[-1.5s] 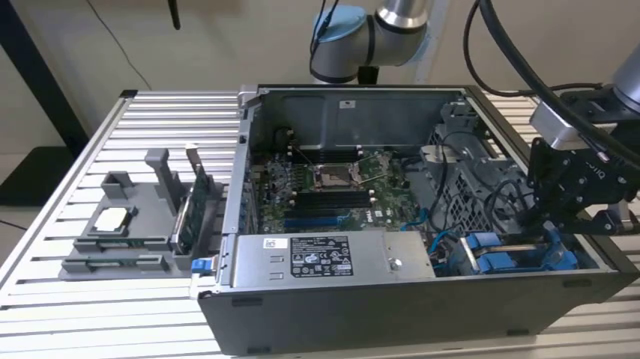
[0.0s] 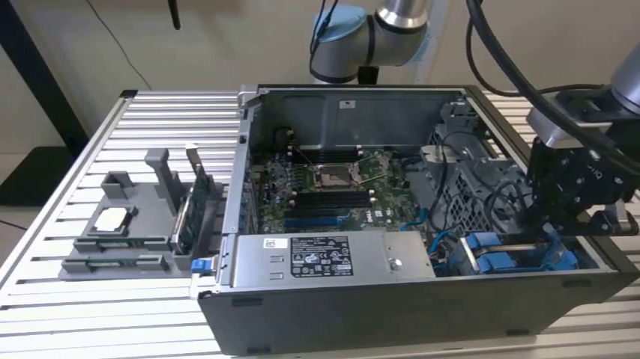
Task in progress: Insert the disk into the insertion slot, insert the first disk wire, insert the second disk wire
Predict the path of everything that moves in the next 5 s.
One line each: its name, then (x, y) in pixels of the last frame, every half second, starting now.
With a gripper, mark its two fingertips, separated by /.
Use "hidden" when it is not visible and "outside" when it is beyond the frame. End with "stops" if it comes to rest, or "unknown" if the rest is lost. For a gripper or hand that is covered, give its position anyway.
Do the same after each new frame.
gripper: (527, 222)/(535, 234) (531, 217)/(539, 229) (535, 212)/(543, 224) (538, 208)/(546, 220) (539, 207)/(547, 219) (539, 207)/(547, 219) (539, 207)/(547, 219) (540, 205)/(548, 217) (544, 201)/(552, 212) (544, 200)/(553, 212) (551, 199)/(559, 211)

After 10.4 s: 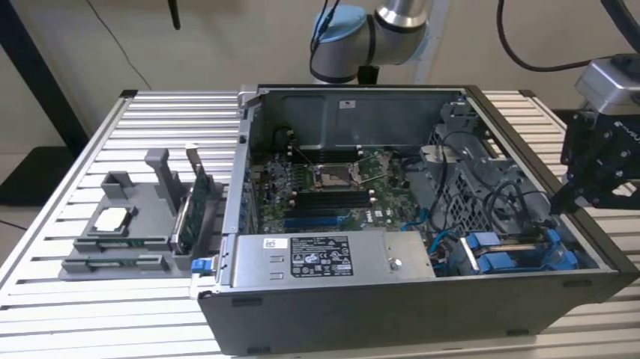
black disk cable with connector: (516, 198) (517, 197) (519, 195) (521, 190) (523, 185) (524, 182) (522, 180) (518, 179) (513, 179) (506, 179) (502, 182)
gripper: (559, 204)/(563, 209) (560, 204)/(563, 208) (562, 200)/(565, 204) (566, 194)/(569, 198) (571, 187)/(574, 191) (574, 181)/(577, 185) (571, 177)/(574, 182) (564, 176)/(567, 180) (555, 176)/(558, 180) (543, 176)/(546, 180) (535, 178)/(537, 182)

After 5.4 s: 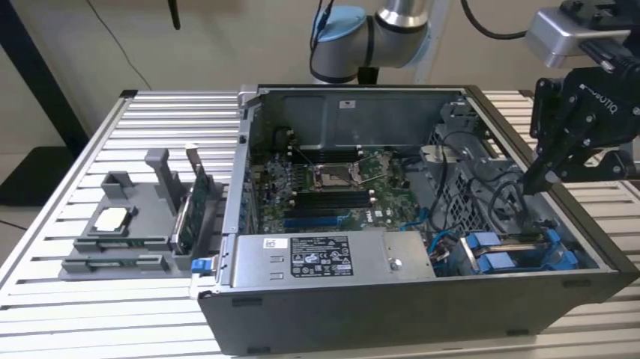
black disk cable with connector: (500, 183) (499, 184) (499, 184) (498, 186) (498, 187) (497, 189) (495, 192) (494, 194) (493, 195) stops
gripper: (532, 183)/(534, 187) (531, 184)/(533, 189) (530, 185)/(533, 189) (529, 186)/(532, 190) (527, 189)/(530, 193) (525, 193)/(527, 197) (522, 196)/(525, 200) (520, 199)/(523, 203) (518, 202)/(521, 206) stops

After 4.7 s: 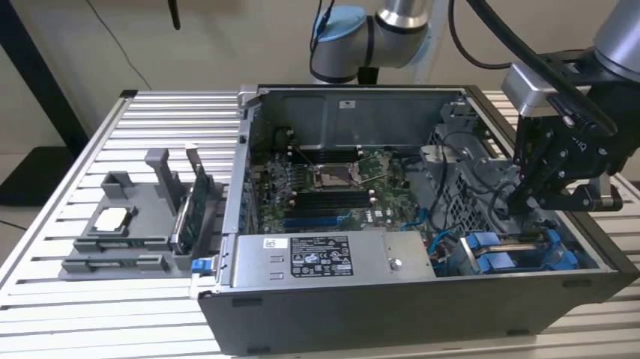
black disk cable with connector: (492, 197) (491, 199) (491, 201) (491, 204) (494, 206) stops
gripper: (516, 205)/(519, 209) (516, 205)/(518, 209) (514, 209)/(516, 213) (514, 214)/(517, 218) (519, 219)/(521, 223) (520, 221)/(522, 225) stops

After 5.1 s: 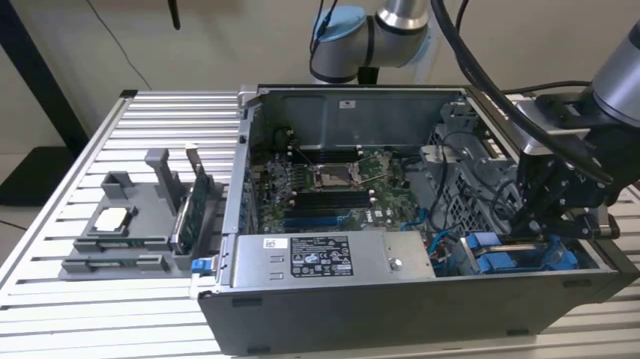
gripper: (519, 226)/(521, 230) (517, 228)/(520, 233) (520, 220)/(525, 230) (524, 214)/(530, 224) (526, 211)/(532, 221) (528, 209)/(534, 219) (529, 207)/(535, 217) (531, 205)/(537, 215) stops

